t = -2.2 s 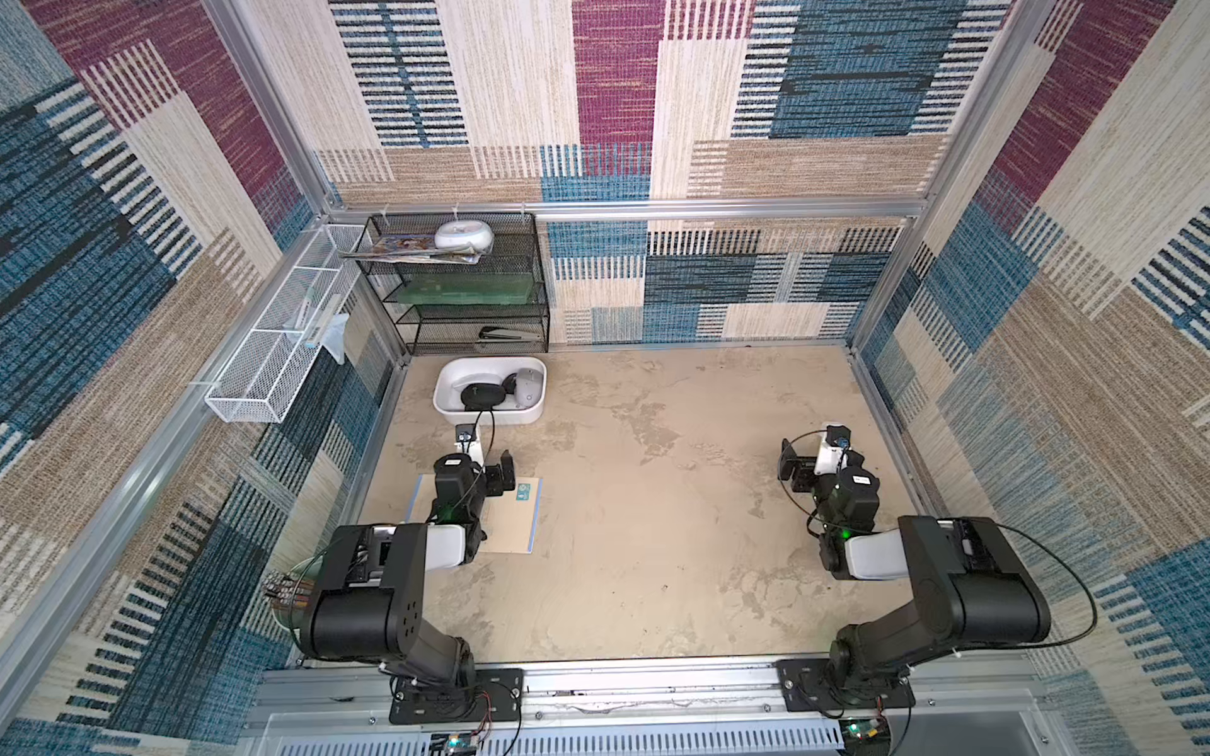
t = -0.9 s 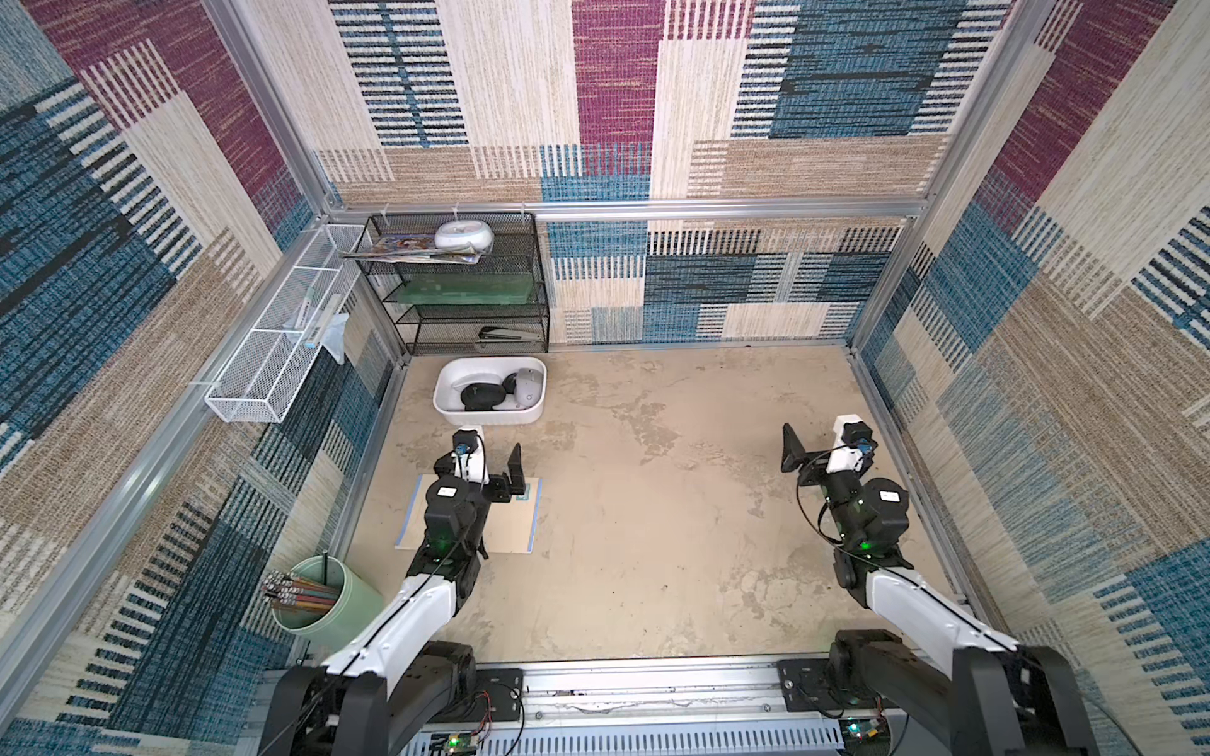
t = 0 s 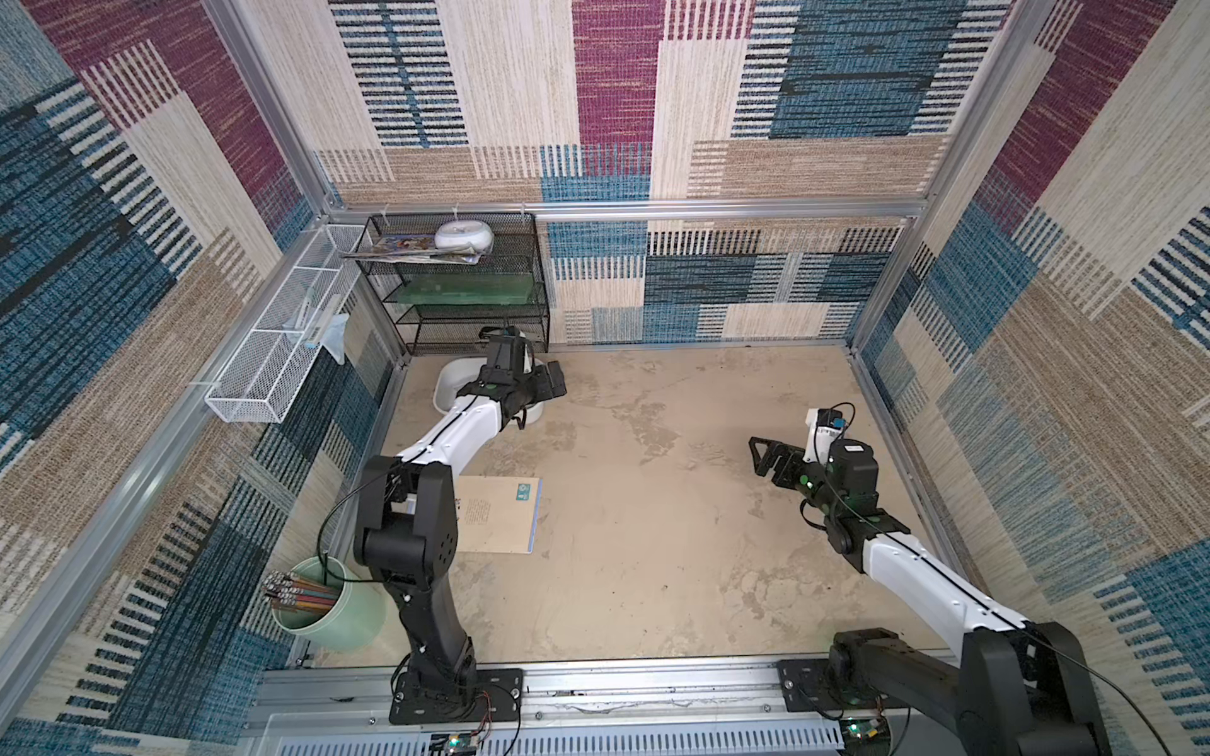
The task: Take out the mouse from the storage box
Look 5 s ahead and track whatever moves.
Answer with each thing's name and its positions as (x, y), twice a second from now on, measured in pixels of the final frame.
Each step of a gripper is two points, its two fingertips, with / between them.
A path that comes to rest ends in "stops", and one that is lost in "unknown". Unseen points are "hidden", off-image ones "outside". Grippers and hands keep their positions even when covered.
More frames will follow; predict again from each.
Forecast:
white storage box: (490, 389) (490, 389) (512, 400) (544, 417) (588, 448) (611, 471) (617, 475) (631, 480) (653, 490) stops
gray mouse: hidden hidden hidden hidden hidden hidden (654, 489) (669, 494) (690, 497) (692, 497) hidden
black mouse: (484, 395) hidden hidden hidden (577, 453) (598, 475) (605, 479) (620, 485) (643, 497) (645, 497) hidden
black mouse: hidden hidden hidden hidden hidden hidden (643, 474) (657, 478) (675, 484) (677, 484) hidden
flat black mouse: hidden hidden hidden hidden hidden hidden (594, 489) (609, 496) (632, 508) (633, 508) hidden
robot's left gripper: (521, 387)/(562, 376) (538, 395)/(574, 388) (555, 404)/(586, 399) (599, 438)/(630, 438) (635, 486)/(668, 495) (603, 461)/(647, 471) (547, 453)/(577, 435) (577, 471)/(607, 458) (569, 484)/(610, 475) (629, 490)/(675, 490) (670, 506)/(709, 503)
robot's right gripper: (752, 439)/(789, 449) (748, 440)/(786, 448) (750, 437)/(789, 446) (751, 437)/(791, 446) (753, 439)/(794, 449) (739, 440)/(778, 448) (676, 479)/(711, 484) (659, 480)/(695, 485) (689, 478)/(732, 482) (730, 485)/(777, 490) (735, 477)/(781, 482)

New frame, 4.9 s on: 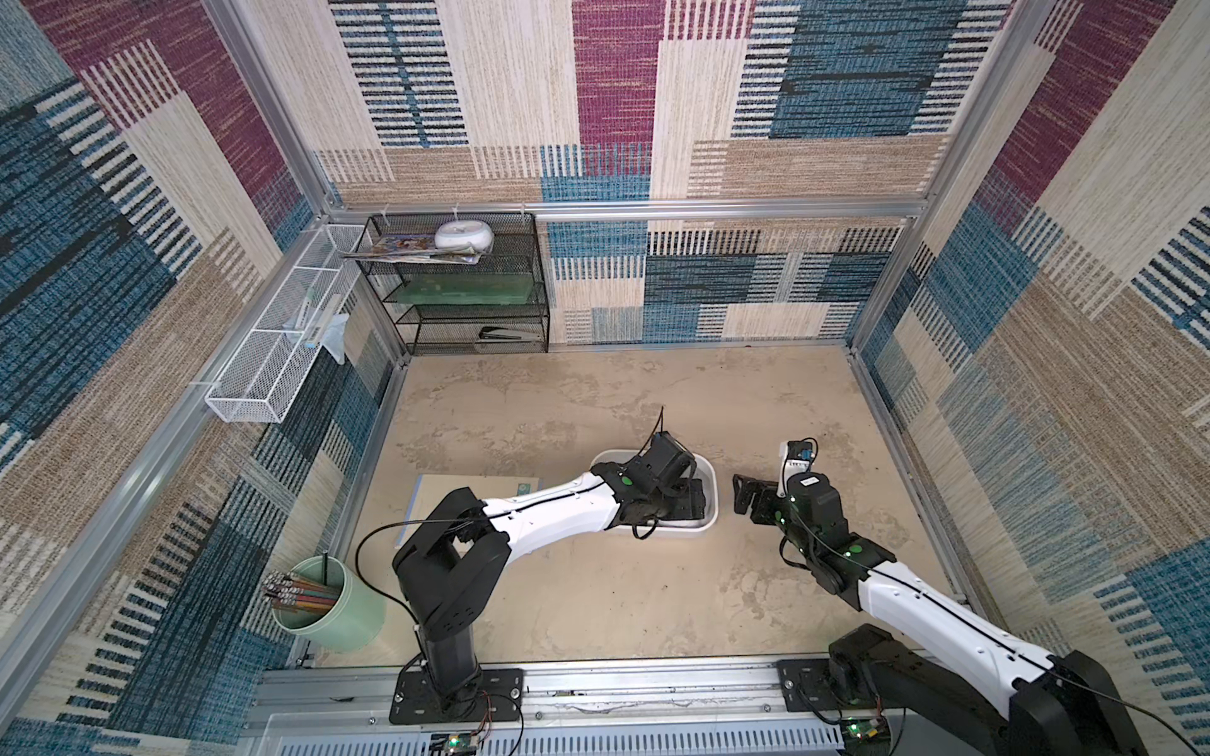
robot's left gripper: (666, 505)/(705, 503) (675, 501)/(714, 495) (691, 488)/(717, 484) (697, 489)/(716, 486) (694, 476)/(713, 473) (612, 430)/(627, 422) (575, 438)/(588, 427) (570, 453)/(588, 438) (542, 457)/(572, 437) (559, 490)/(596, 480) (589, 509)/(621, 503)
robot's right gripper: (735, 477)/(781, 483) (734, 478)/(780, 483) (733, 479)/(778, 484) (733, 479)/(778, 484) (733, 479)/(779, 483) (733, 479)/(779, 484) (733, 479)/(778, 483) (732, 479)/(777, 483) (718, 483)/(760, 481) (679, 490)/(717, 477) (663, 497)/(700, 480)

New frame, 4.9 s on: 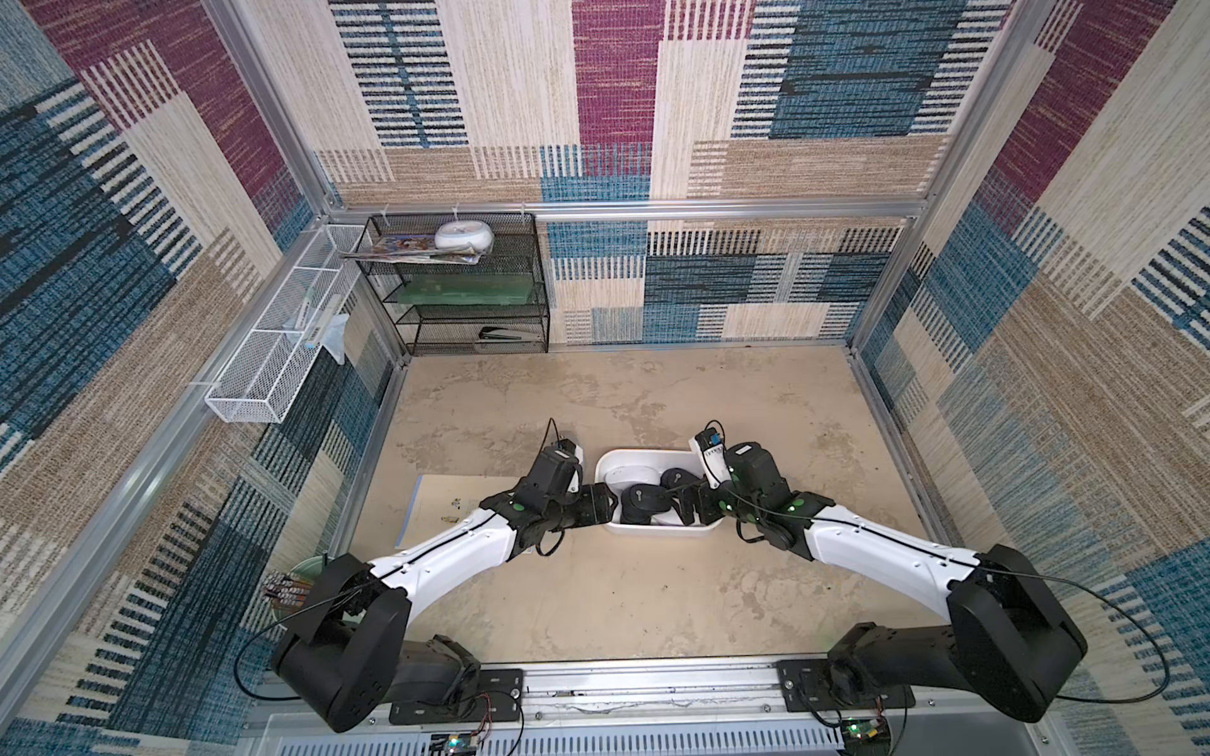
white storage box: (658, 490) (658, 490) (673, 486) (684, 486) stops
black mouse: (647, 497) (647, 497) (660, 493) (667, 493) (669, 495) (669, 495) (668, 488) (618, 493) (577, 520) (580, 531) (580, 531)
black mouse: (684, 486) (683, 486) hidden hidden hidden hidden hidden hidden (709, 482) stops
white mouse: (633, 478) (633, 478) (647, 474) (656, 472) (656, 472) (656, 472) (656, 472) hidden (660, 474) (660, 474) hidden
robot's left gripper: (583, 507)/(617, 501) (599, 512)/(626, 506) (613, 503)/(634, 497) (623, 498)/(640, 492) (622, 498)/(640, 493) (622, 499)/(641, 494) (607, 489)/(637, 484) (495, 489)/(542, 479) (467, 501)/(515, 484) (476, 502)/(524, 485) (518, 480)/(563, 469)
robot's right gripper: (666, 495)/(703, 479) (660, 502)/(697, 483) (654, 510)/(688, 489) (653, 505)/(688, 484) (650, 500)/(683, 480) (657, 502)/(683, 488) (655, 485)/(681, 473) (602, 497)/(627, 481) (560, 524)/(583, 506) (558, 535)/(590, 511) (588, 514)/(622, 489)

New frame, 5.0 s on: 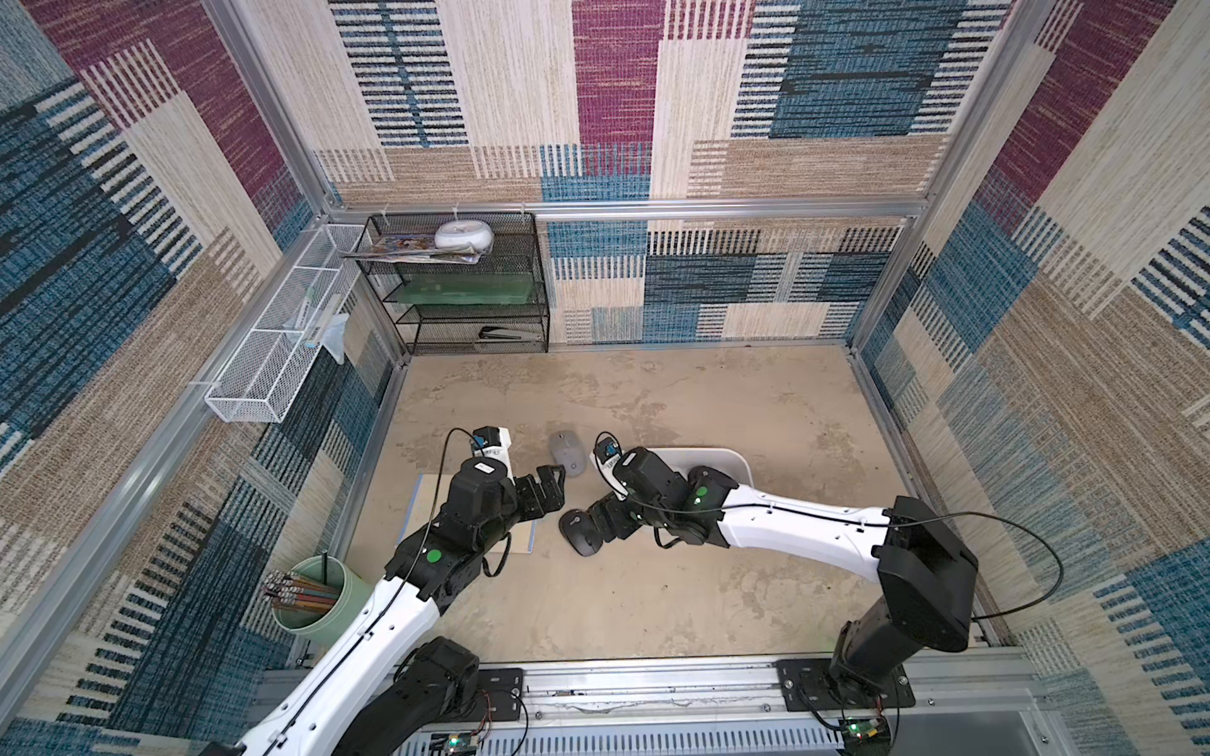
robot's left gripper: (518, 480)/(563, 469) (617, 460)/(661, 470) (662, 472)/(696, 505) (658, 467)/(683, 495) (662, 465)/(677, 483) (663, 462)/(674, 475) (662, 464)/(670, 474) (659, 458)/(670, 470) (648, 511)/(660, 526) (625, 554)/(636, 568) (635, 560)/(656, 586)
robot's right gripper: (588, 514)/(622, 489) (690, 472)/(733, 466) (733, 487)/(773, 494) stops

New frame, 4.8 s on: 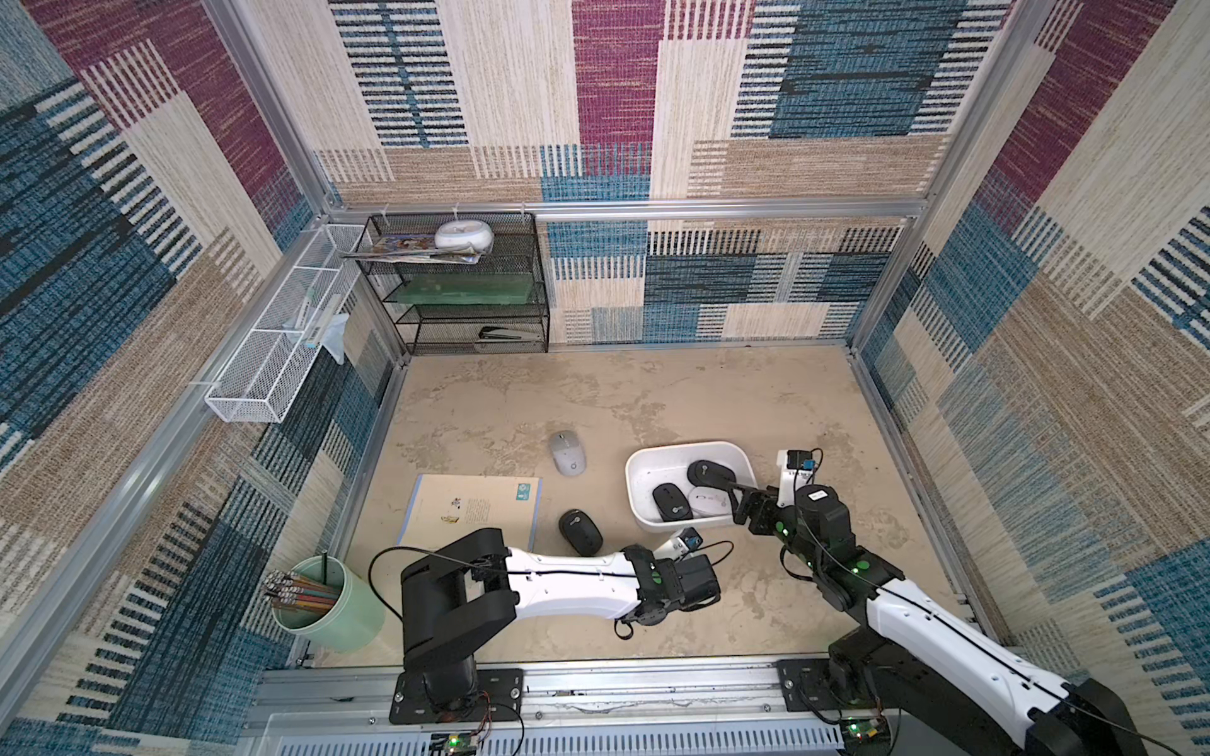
black mouse: (711, 474) (711, 474) (710, 475) (705, 478) (688, 482) (681, 481) (677, 480) (678, 481) (680, 479) (684, 471) (689, 495)
robot's left gripper: (632, 560)/(644, 575) (635, 560)/(663, 593) (586, 528)/(630, 548) (573, 524)/(619, 536) (574, 523)/(620, 534) (574, 521)/(620, 532) (572, 520)/(619, 532) (571, 524)/(618, 537) (571, 523)/(617, 536) (571, 524)/(617, 537) (576, 514)/(623, 526)
robot's right gripper: (730, 486)/(767, 490) (724, 481)/(761, 484) (697, 476)/(736, 475) (685, 483)/(726, 476) (676, 491)/(713, 482) (667, 489)/(706, 475) (663, 476)/(697, 458) (670, 491)/(698, 477) (671, 489)/(695, 480) (671, 483)/(695, 475) (675, 505)/(701, 495)

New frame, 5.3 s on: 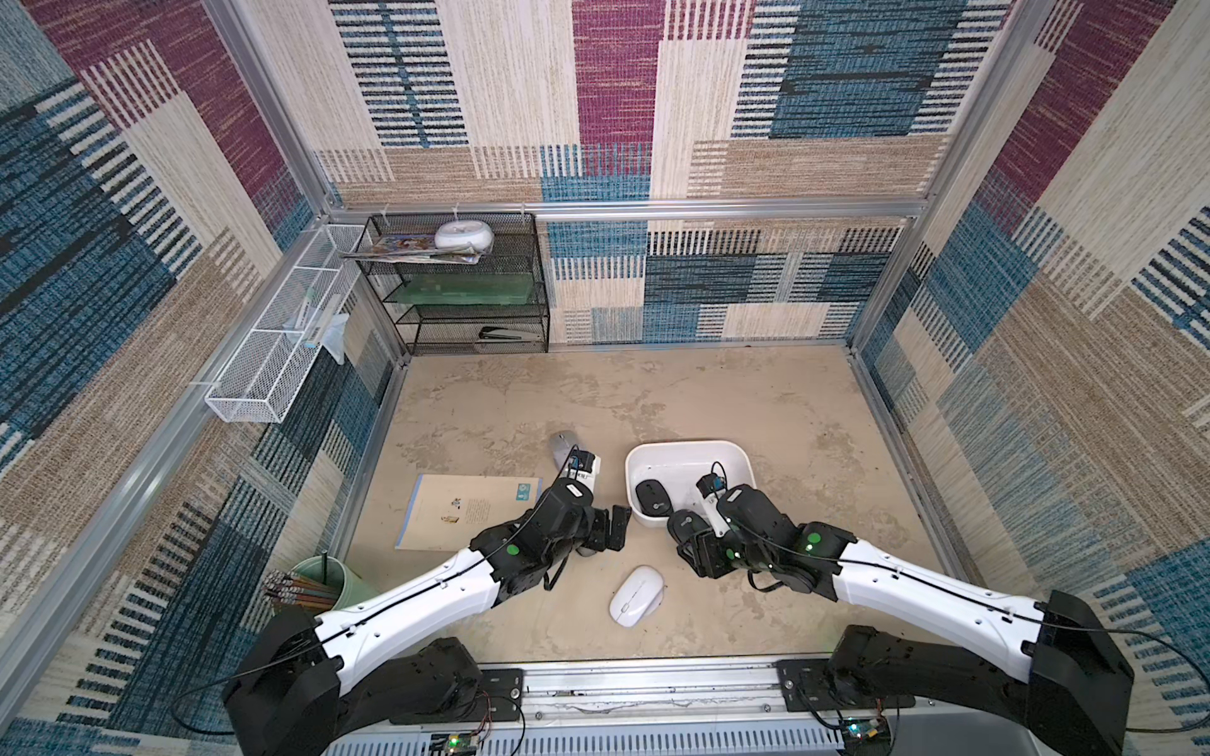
black mouse: (690, 533) (705, 563) stops
robot's left gripper: (582, 500)/(629, 511) (609, 477)/(656, 493) (645, 464)/(683, 487) (650, 480)/(676, 502) (649, 486)/(668, 503) (655, 477)/(674, 494) (639, 487)/(659, 505) (654, 487)/(666, 497) stops
robot's right gripper: (680, 550)/(705, 540) (694, 577)/(720, 571) (689, 569)/(728, 562) (707, 532)/(748, 528) (714, 520)/(755, 517) (713, 513)/(756, 510) stops

